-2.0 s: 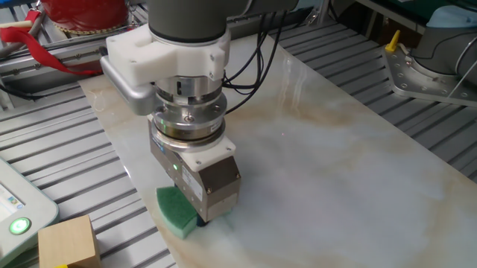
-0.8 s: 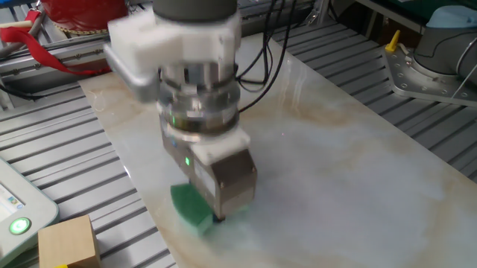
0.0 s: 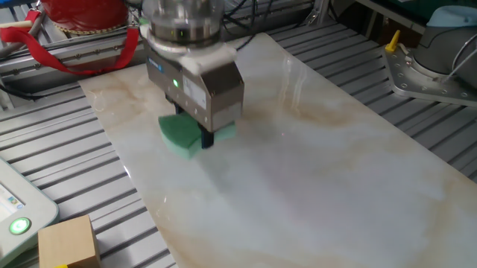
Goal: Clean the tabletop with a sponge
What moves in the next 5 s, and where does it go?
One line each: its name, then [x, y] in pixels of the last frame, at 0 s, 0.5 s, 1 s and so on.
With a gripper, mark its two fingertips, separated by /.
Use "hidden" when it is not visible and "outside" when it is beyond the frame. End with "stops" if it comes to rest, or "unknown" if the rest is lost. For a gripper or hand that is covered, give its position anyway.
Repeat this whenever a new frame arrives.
green sponge: [196, 132] [190, 119] [184, 115] [183, 117] [181, 119] [181, 121] [182, 123] [184, 125] [187, 126] [193, 125] [197, 120]
gripper: [197, 131]/[195, 129] [192, 118]/[189, 116] [185, 113]/[182, 111] [181, 113]/[178, 111] [180, 117]/[177, 114] [183, 122]/[180, 120] [184, 123]/[181, 121] [184, 125]/[181, 122] [186, 125]/[183, 123] [194, 125]/[190, 123] [199, 118]/[195, 116]

